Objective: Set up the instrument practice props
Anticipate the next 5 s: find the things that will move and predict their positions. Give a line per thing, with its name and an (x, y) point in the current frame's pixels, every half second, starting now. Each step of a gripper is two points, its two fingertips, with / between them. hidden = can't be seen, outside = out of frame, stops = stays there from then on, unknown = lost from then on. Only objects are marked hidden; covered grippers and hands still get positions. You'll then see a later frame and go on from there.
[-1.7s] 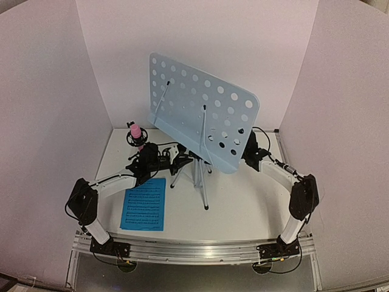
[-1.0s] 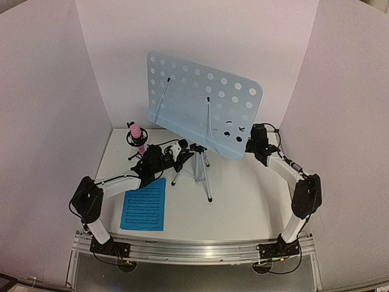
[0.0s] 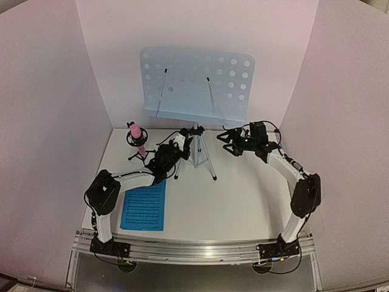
left gripper: (193, 137)/(190, 136) (191, 136)/(188, 135) (191, 136)/(188, 134) (192, 137)/(187, 135) (193, 144)/(183, 139) (193, 150)/(182, 143) (193, 156)/(180, 146) (166, 175)/(156, 164) (142, 184)/(136, 176) (129, 189)/(123, 186) (128, 207)/(116, 215)
right gripper: (216, 137)/(222, 147) (216, 138)/(222, 147) (216, 140)/(223, 150) (216, 141)/(224, 151) (215, 142)/(223, 151) (212, 143)/(220, 152) (210, 145)/(218, 153) (192, 170)/(201, 175) (173, 189)/(180, 193) (162, 193)/(169, 196) (155, 197)/(164, 200)

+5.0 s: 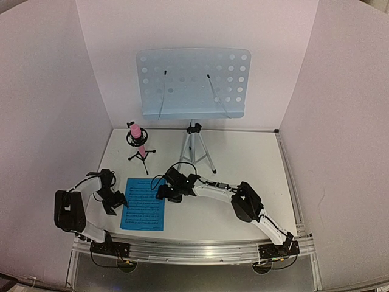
left gripper: (128, 207)/(116, 215) (130, 211)/(118, 218) (129, 214)/(120, 220) (129, 211)/(121, 216) (129, 210)/(122, 215) (130, 210)/(123, 215) (131, 207)/(124, 212) (133, 206)/(126, 211) (135, 205)/(128, 210) stops
right gripper: (156, 197)/(164, 200) (154, 196)/(162, 199) (152, 196)/(161, 199) (155, 199)/(164, 201) (156, 210)/(164, 211) (157, 219)/(166, 220) (159, 214)/(168, 216) (158, 209)/(167, 212) (156, 207)/(165, 210) (157, 205)/(164, 208) (159, 203)/(164, 206)

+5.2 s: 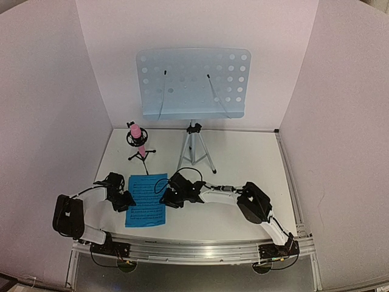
blue sheet music page: (147, 200) (147, 199) (147, 201) (147, 201) (150, 195) (151, 183) (146, 176) (143, 168) (143, 156) (145, 142) (136, 117)
left gripper: (136, 205)/(129, 209) (136, 205)/(129, 209) (136, 205)/(129, 209) (137, 205)/(129, 209) (136, 194)/(128, 200) (134, 177)/(130, 182) (136, 176)/(133, 176) (134, 170)/(129, 165) (132, 159)/(128, 155) (132, 148)/(131, 146) (124, 125)/(123, 124)
right gripper: (159, 202)/(163, 204) (156, 202)/(160, 203) (158, 205)/(162, 207) (162, 207)/(164, 208) (162, 204)/(164, 205) (161, 195)/(162, 197) (166, 186)/(167, 188) (171, 170)/(172, 172) (173, 164)/(177, 161) (172, 167)/(181, 157) (173, 133)/(186, 125)

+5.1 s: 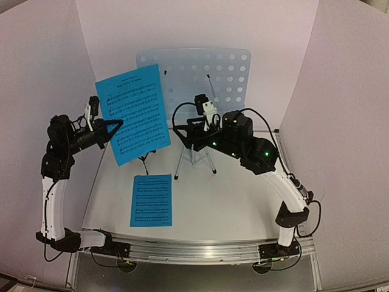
blue sheet music page: (134, 113) (122, 91) (127, 88) (130, 86) (134, 85) (138, 84) (140, 82) (140, 81) (140, 82) stops
left gripper: (123, 122)/(122, 120) (113, 102)/(112, 101) (118, 99)/(117, 98) (121, 96)/(120, 95) (124, 94)/(123, 93) (127, 92)/(126, 91) (130, 89)/(129, 88) (130, 88)/(129, 87) (130, 88)/(129, 87) (129, 89)/(128, 89) (127, 91)/(126, 90)
right gripper: (173, 128)/(187, 120) (160, 105)/(173, 102) (156, 105)/(167, 103) (158, 102)/(167, 101) (160, 101)/(165, 100) stops

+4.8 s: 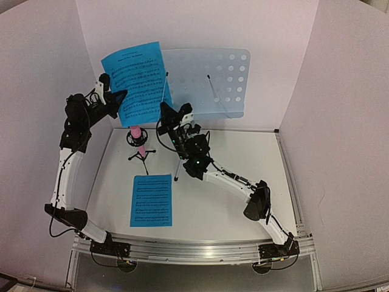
blue sheet music page: (139, 85) (138, 85) (137, 85) (136, 86) (136, 86) (136, 86) (141, 85) (152, 85) (159, 84) (162, 81) (168, 83)
left gripper: (128, 91)/(126, 90) (127, 90)/(126, 90) (127, 90)/(125, 89) (125, 91)/(124, 91) (126, 92)/(125, 91) (126, 90)/(125, 90) (132, 90)/(131, 89) (141, 89)/(140, 88) (146, 88)/(145, 87) (150, 86)/(148, 85) (155, 88)/(154, 88)

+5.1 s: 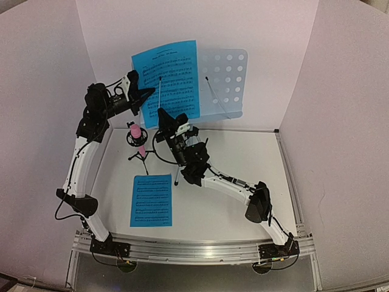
left gripper: (156, 89)/(154, 88) (154, 88)/(153, 87) (153, 88)/(151, 88) (151, 88)/(150, 88) (151, 88)/(150, 88) (153, 91)/(141, 82) (149, 89)/(131, 74) (145, 89)/(128, 77) stops

